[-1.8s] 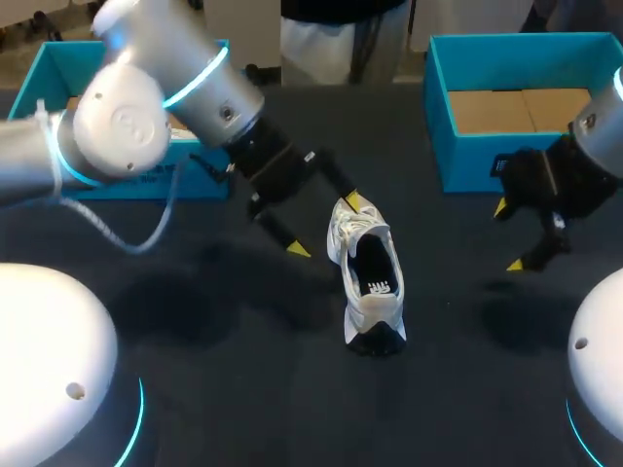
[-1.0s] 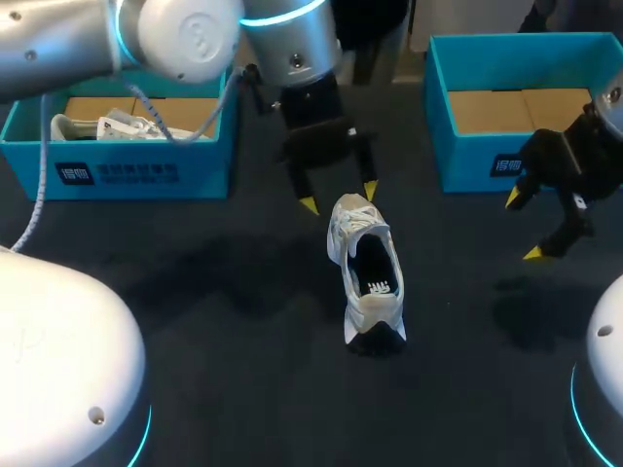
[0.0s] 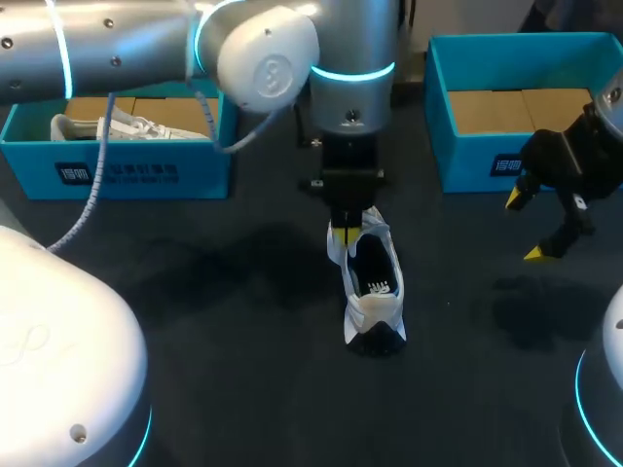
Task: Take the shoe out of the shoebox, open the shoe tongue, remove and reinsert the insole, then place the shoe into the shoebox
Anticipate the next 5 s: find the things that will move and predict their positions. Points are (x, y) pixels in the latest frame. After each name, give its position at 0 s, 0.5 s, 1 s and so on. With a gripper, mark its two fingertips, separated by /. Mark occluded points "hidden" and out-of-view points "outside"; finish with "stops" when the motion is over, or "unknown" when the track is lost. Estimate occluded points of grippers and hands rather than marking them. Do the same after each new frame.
robot's left gripper: (345, 239)/(344, 239) (362, 248)/(361, 248) (376, 270)/(375, 270) (385, 281)/(384, 281) (385, 290)/(384, 290) (391, 287)/(391, 287) (388, 307)/(387, 308) (371, 308)/(370, 308) (380, 288)/(380, 289) (391, 301)/(390, 302) (380, 307)/(379, 307)

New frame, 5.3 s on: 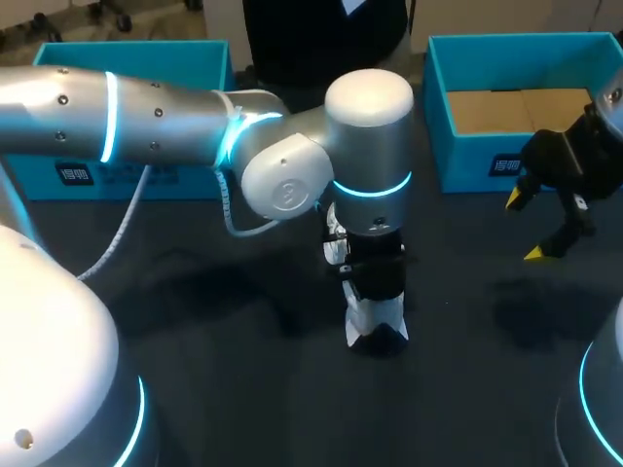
robot's left gripper: (372, 304)/(371, 304) (364, 282)/(364, 282) (371, 264)/(371, 264) (371, 251)/(364, 253) (386, 248)/(349, 259) (391, 243)/(340, 252) (388, 226)/(336, 235) (376, 196)/(323, 206) (373, 196)/(329, 203) (373, 213)/(349, 217) (372, 229)/(350, 232)

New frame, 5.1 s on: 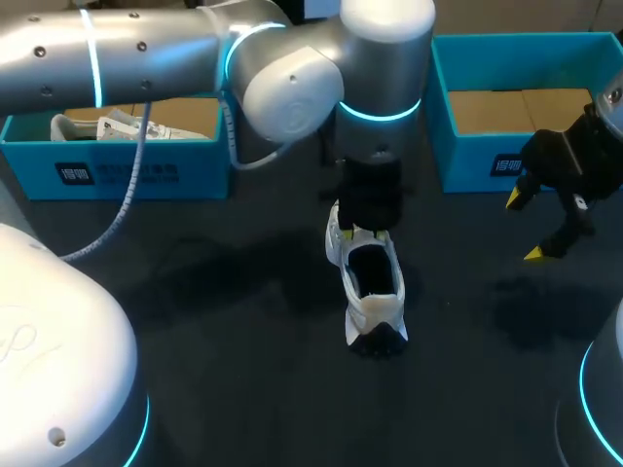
robot's left gripper: (372, 233)/(351, 235) (373, 244)/(355, 246) (373, 232)/(359, 234) (370, 250)/(363, 251) (368, 238)/(360, 240) (374, 233)/(366, 235) (374, 246)/(366, 248) (373, 234)/(362, 237) (375, 228)/(335, 240) (375, 227)/(327, 250) (362, 241)/(331, 282)

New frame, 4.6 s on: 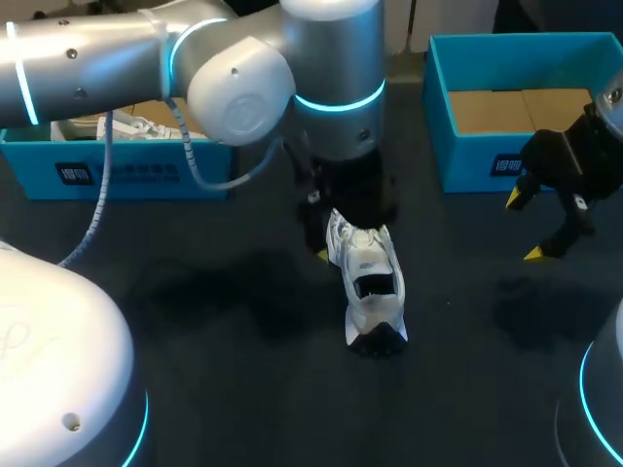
white sneaker: (367, 275) (367, 275) (367, 275) (367, 275) (367, 275) (367, 275) (367, 275) (367, 275) (363, 266) (353, 241) (344, 214)
robot's left gripper: (372, 229)/(326, 255) (360, 244)/(334, 287) (354, 256)/(357, 307) (349, 261)/(362, 310) (358, 280)/(373, 328) (375, 297)/(383, 346) (380, 301)/(387, 350) (380, 310)/(385, 349) (371, 331)/(373, 341) (370, 318)/(372, 327) (359, 280)/(360, 290)

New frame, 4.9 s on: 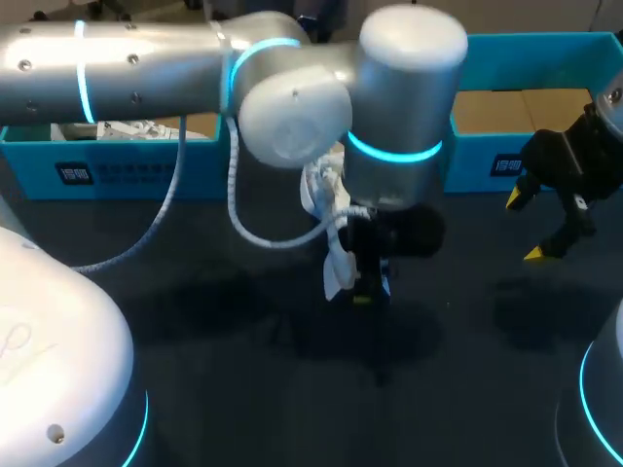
white sneaker: (345, 222) (344, 184) (344, 154) (348, 152) (342, 145) (286, 121) (226, 97) (151, 71) (89, 48) (73, 34) (58, 19)
robot's left gripper: (360, 290)/(361, 299) (357, 229)/(357, 237) (354, 216)/(354, 224) (362, 218)/(361, 226) (353, 210)/(353, 218) (294, 180)/(292, 187) (221, 150)/(219, 157) (146, 120)/(143, 126) (74, 90)/(71, 95) (40, 74)/(36, 80) (36, 57)/(33, 62)

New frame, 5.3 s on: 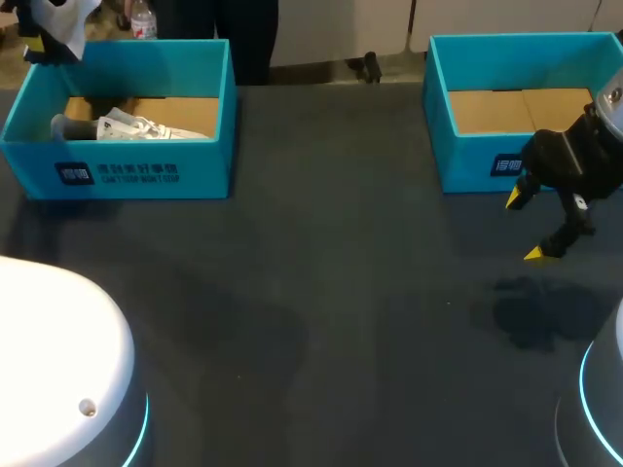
white sneaker: (61, 8) (63, 4) (70, 6) (80, 8) (90, 11) (101, 13) (105, 15) (105, 21) (111, 35) (122, 52) (130, 66)
robot's left gripper: (41, 44)/(37, 49) (51, 34)/(48, 39) (52, 33)/(50, 37) (54, 28)/(49, 32) (40, 28)/(32, 31) (33, 26)/(23, 26) (28, 21)/(18, 20) (28, 22)/(18, 19) (34, 33)/(24, 31) (49, 53)/(40, 51) (61, 66)/(52, 64)

